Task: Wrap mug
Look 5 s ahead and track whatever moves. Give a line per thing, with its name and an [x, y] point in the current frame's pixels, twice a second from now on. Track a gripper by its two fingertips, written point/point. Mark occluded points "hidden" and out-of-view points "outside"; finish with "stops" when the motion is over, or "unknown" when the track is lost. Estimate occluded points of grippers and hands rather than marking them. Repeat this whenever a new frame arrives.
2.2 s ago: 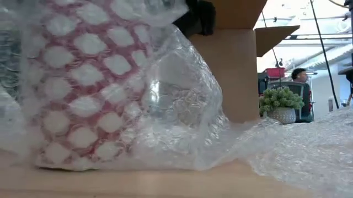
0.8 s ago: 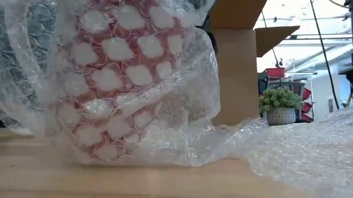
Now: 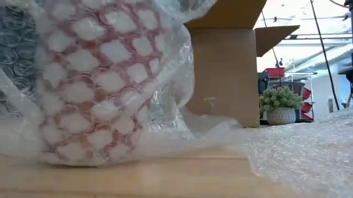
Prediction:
red and white patterned mug: [95, 74] [84, 76] [87, 76] [101, 77] [102, 78] [103, 78] [103, 78] [103, 78] [109, 74] [119, 73] [130, 74]
clear bubble wrap sheet: [99, 84] [102, 87] [105, 87] [109, 87] [108, 86] [108, 86] [104, 86] [100, 85] [100, 81] [102, 82] [105, 85]
black robot gripper: [148, 6]/[154, 10] [132, 15]/[139, 21] [135, 19]/[142, 25] [148, 22]/[154, 28] [146, 15]/[154, 21] [144, 12]/[159, 17] [148, 20]/[164, 26] [153, 30]/[169, 39] [161, 31]/[171, 39] [169, 22]/[177, 28] [176, 11]/[184, 16]

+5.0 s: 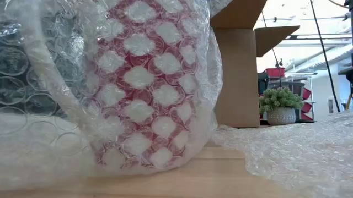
red and white patterned mug: [130, 74] [134, 74] [139, 74] [142, 75] [143, 75] [143, 75] [144, 75] [146, 75] stops
black robot gripper: [176, 11]/[184, 16] [181, 9]/[189, 14] [183, 11]/[190, 16] [184, 12]/[191, 18] [184, 12]/[192, 18] stops

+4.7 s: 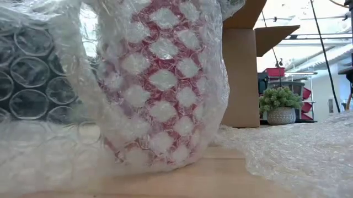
red and white patterned mug: [148, 75] [148, 75] [148, 75] [133, 78] [116, 82] [105, 84] stops
clear bubble wrap sheet: [109, 89] [109, 89] [110, 86] [103, 85] [95, 83] [89, 83] [89, 83] [91, 82] [92, 81] stops
black robot gripper: [186, 14]/[194, 19] [186, 14]/[194, 19] [186, 14]/[194, 19] [172, 18]/[186, 24] [154, 23]/[175, 30] [143, 26]/[168, 33] [135, 19]/[161, 26] [135, 23]/[154, 29] [137, 27]/[148, 31] [141, 30]/[148, 33] [142, 30]/[149, 33]

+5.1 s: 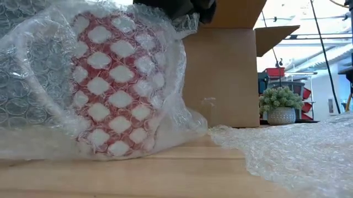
clear bubble wrap sheet: [94, 81] [94, 81] [94, 81] [94, 81] [95, 81] [97, 81] [98, 81] [99, 81] [100, 81] [102, 81] [103, 82]
black robot gripper: [142, 30]/[149, 33] [142, 30]/[149, 33] [142, 30]/[149, 33] [142, 30]/[149, 33] [144, 29]/[150, 33] outside outside outside outside [168, 25]/[186, 38] [161, 28]/[174, 38]

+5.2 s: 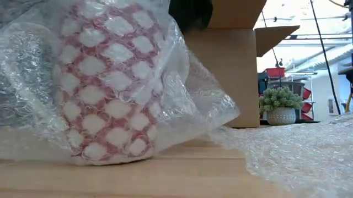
black robot gripper: [154, 30]/[163, 37] [152, 36]/[159, 41] stops

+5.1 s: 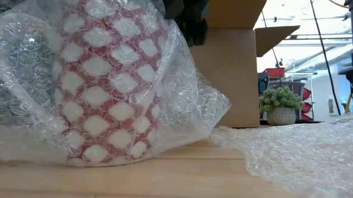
red and white patterned mug: [100, 80] [101, 80] [101, 80] [102, 80] [103, 80] [107, 80] [112, 80] [118, 80] [121, 80] stops
clear bubble wrap sheet: [103, 83] [103, 83] [104, 84] [104, 84] [104, 84] [106, 84] [107, 84] [109, 84] [110, 83] [112, 83] [114, 83]
black robot gripper: [151, 36]/[158, 41] [151, 28]/[163, 37] [152, 21]/[168, 33] [186, 8]/[196, 25] [185, 21]/[194, 35] [165, 26]/[177, 36] [159, 19]/[170, 27] [154, 13]/[163, 19] [153, 12]/[161, 17] [154, 14]/[162, 20] [156, 16]/[163, 22]

